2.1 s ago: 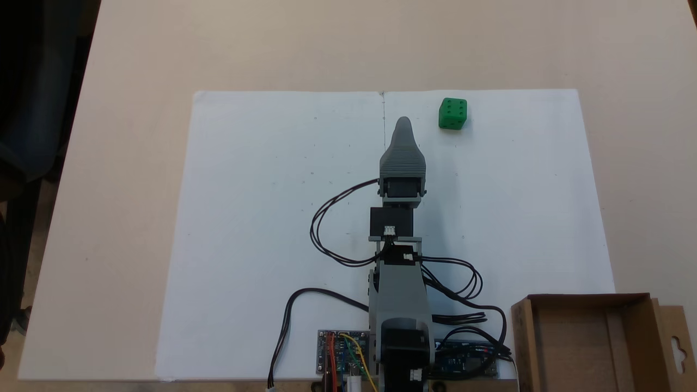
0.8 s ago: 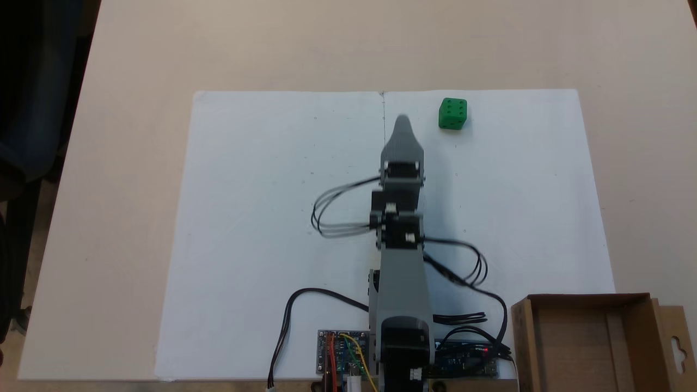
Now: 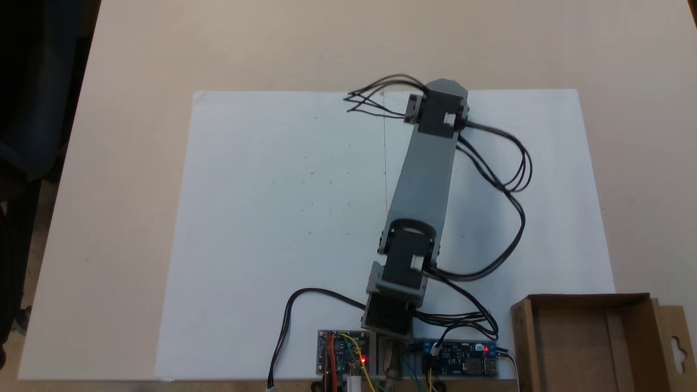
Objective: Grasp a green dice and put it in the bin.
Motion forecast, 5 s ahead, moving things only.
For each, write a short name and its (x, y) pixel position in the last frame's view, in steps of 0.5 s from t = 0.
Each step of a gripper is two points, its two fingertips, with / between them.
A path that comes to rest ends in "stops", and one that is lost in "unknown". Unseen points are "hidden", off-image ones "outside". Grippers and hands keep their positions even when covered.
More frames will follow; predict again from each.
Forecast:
gripper: (454, 25)/(443, 66) (484, 11)/(467, 53) (493, 20)/(468, 54) (493, 24)/(468, 56) (489, 34)/(465, 65) (487, 40)/(463, 70) (484, 47)/(461, 76) (482, 50)/(460, 79) (485, 52)/(464, 78) (476, 63)/(464, 79) (512, 44)/(499, 61)

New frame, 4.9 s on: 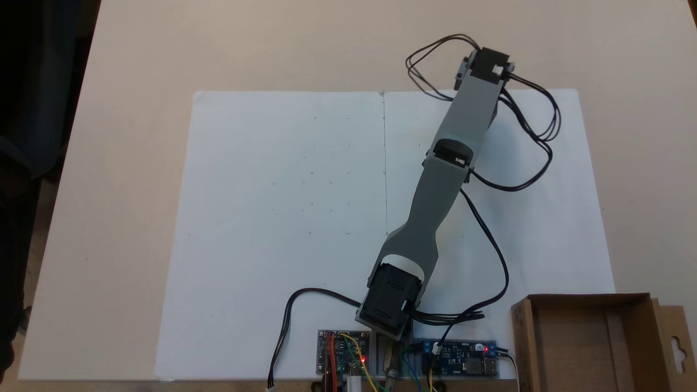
gripper: (493, 57)/(480, 72) (640, 63)/(616, 81) outside outside outside outside outside outside/(566, 1) outside/(413, 31) (391, 78)/(382, 108) (397, 125)/(388, 147)

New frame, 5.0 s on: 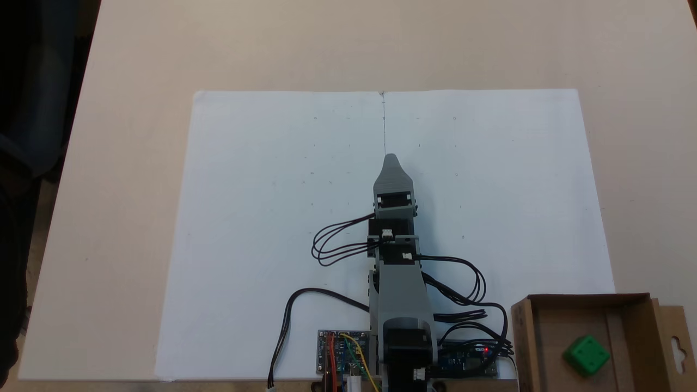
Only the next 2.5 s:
gripper: (397, 125)/(388, 147) (399, 122)/(391, 136) (403, 127)/(393, 129) (408, 135)/(395, 129) (408, 135)/(395, 129) (399, 136)/(385, 130)

